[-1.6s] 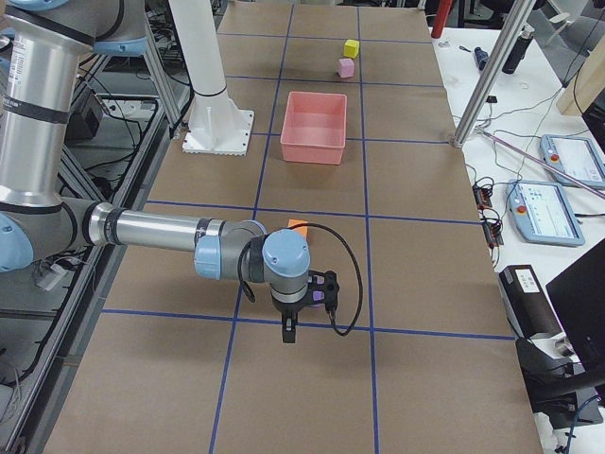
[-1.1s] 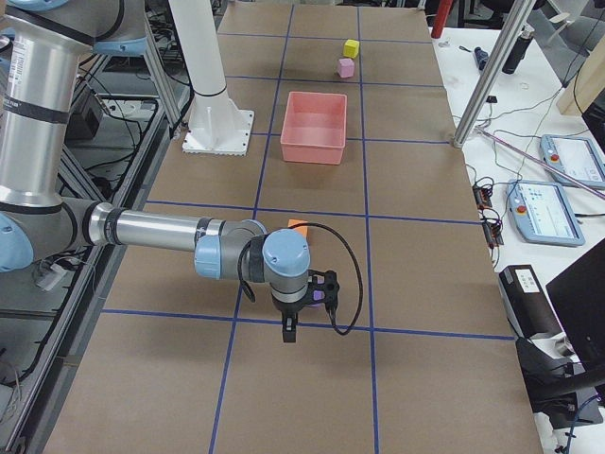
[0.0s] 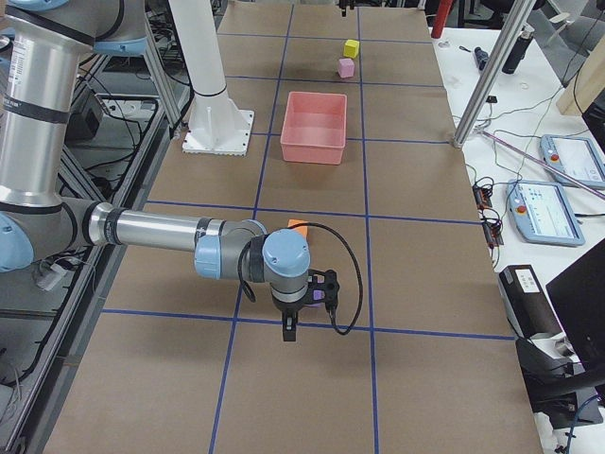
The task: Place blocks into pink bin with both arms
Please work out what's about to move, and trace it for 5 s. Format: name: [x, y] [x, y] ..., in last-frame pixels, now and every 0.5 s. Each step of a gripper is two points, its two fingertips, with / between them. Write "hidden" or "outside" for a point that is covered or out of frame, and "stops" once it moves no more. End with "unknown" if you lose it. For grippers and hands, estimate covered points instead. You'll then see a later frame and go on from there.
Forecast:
yellow block: [352, 48] [352, 48] [352, 48] [352, 48] [352, 48] [353, 46] [354, 44] [348, 53] [333, 80] [315, 117] [305, 139]
robot's left gripper: [352, 7]/[344, 14] [351, 29]/[343, 35] [351, 35]/[344, 41] [354, 36]/[348, 43] [352, 44]/[345, 50] [354, 46]/[348, 52] [357, 45]/[352, 49] [350, 48]/[348, 51] [332, 77]/[331, 79] [309, 104]/[307, 108] [302, 109]/[300, 114]
robot's right gripper: [292, 298]/[291, 333] [292, 298]/[291, 333] [292, 299]/[291, 333] [292, 299]/[291, 333] [292, 299]/[291, 333] [292, 299]/[291, 333] [295, 295]/[296, 329] [299, 283]/[300, 317] [312, 265]/[310, 298] [317, 253]/[313, 283] [318, 230]/[313, 258]

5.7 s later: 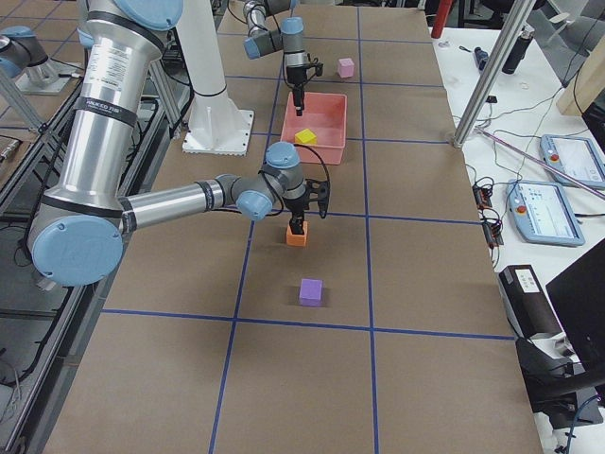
orange block: [297, 233] [297, 233] [297, 233] [297, 233] [299, 228] [312, 198] [321, 168] [317, 151] [313, 133] [309, 126] [305, 127]
robot's left gripper: [303, 109]/[300, 114] [303, 109]/[301, 114] [303, 109]/[301, 114] [303, 109]/[301, 114] [304, 108]/[301, 114] [315, 83]/[309, 89] [327, 56]/[318, 63] [339, 40]/[328, 47] [350, 30]/[339, 37] [352, 31]/[342, 38] [354, 37]/[349, 45]
robot's right gripper: [306, 210]/[302, 233] [302, 213]/[297, 235] [299, 219]/[295, 240] [297, 223]/[293, 244] [297, 222]/[295, 237] [310, 197]/[307, 212] [324, 153]/[318, 167] [320, 121]/[313, 132] [317, 104]/[309, 113] [319, 91]/[307, 104] [327, 100]/[316, 114]

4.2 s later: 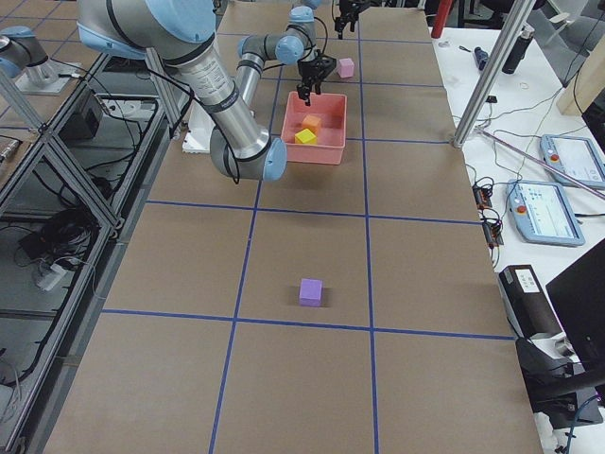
robot's left gripper: [352, 30]/[341, 37] [353, 32]/[344, 40] [352, 42]/[351, 49] [341, 53]/[346, 60] [340, 57]/[345, 64] [341, 59]/[346, 65] [339, 63]/[343, 71] [341, 65]/[344, 72] [343, 62]/[345, 69] [344, 61]/[346, 66] [343, 57]/[345, 62]
robot's right gripper: [317, 96]/[308, 107] [322, 94]/[310, 107] [334, 102]/[324, 117] [353, 112]/[347, 130] [362, 129]/[359, 149] [362, 132]/[359, 152] [361, 137]/[358, 157] [359, 143]/[357, 163] [358, 144]/[356, 164] [356, 153]/[356, 174] [348, 187]/[351, 210]

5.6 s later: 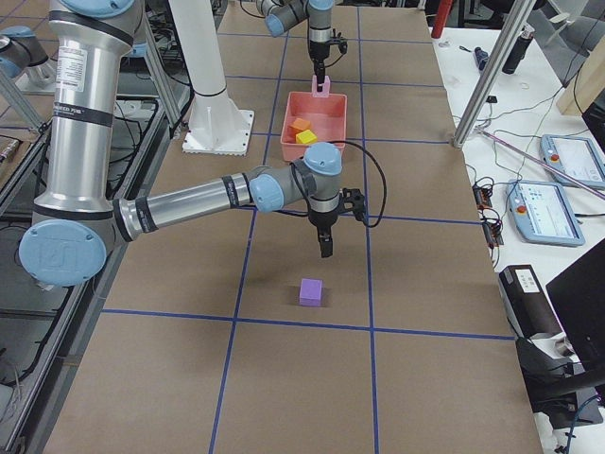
pink block: [320, 87] [317, 105] [315, 121] stops
purple block: [311, 292] [311, 292] [311, 292] [311, 292] [311, 292] [312, 290] [320, 266] [328, 215] [335, 154] [334, 141] [331, 142]
robot's left gripper: [318, 83]/[320, 90] [316, 83]/[317, 92] [315, 82]/[317, 92] [315, 82]/[317, 92] [315, 82]/[317, 92] [316, 81]/[318, 91] [331, 53]/[329, 64] [352, 12]/[344, 22] outside outside outside
robot's right gripper: [320, 231]/[325, 256] [310, 258]/[311, 285] [318, 271]/[314, 300] [314, 270]/[310, 297] [308, 280]/[305, 305] [312, 277]/[309, 302] [317, 266]/[315, 282] [337, 204]/[333, 219] [340, 146]/[334, 158] [330, 114]/[322, 124] [338, 105]/[327, 120]

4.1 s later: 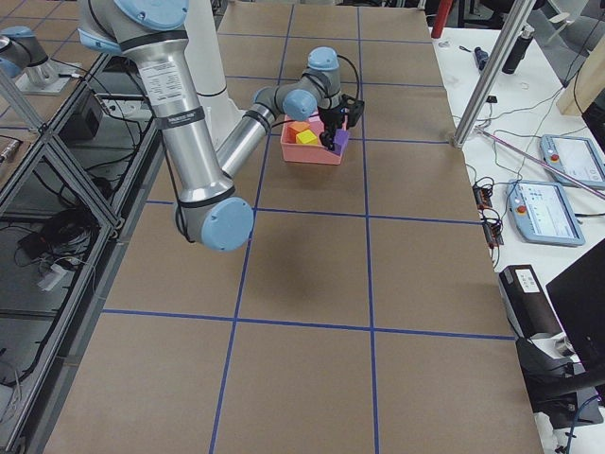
robot's right gripper: [338, 136]/[331, 148] [330, 110]/[321, 122] [342, 106]/[331, 121] [362, 133]/[357, 151] [367, 183]/[369, 206] [353, 230]/[357, 259] [327, 265]/[329, 297] [308, 286]/[309, 319] [306, 289]/[306, 322] stops

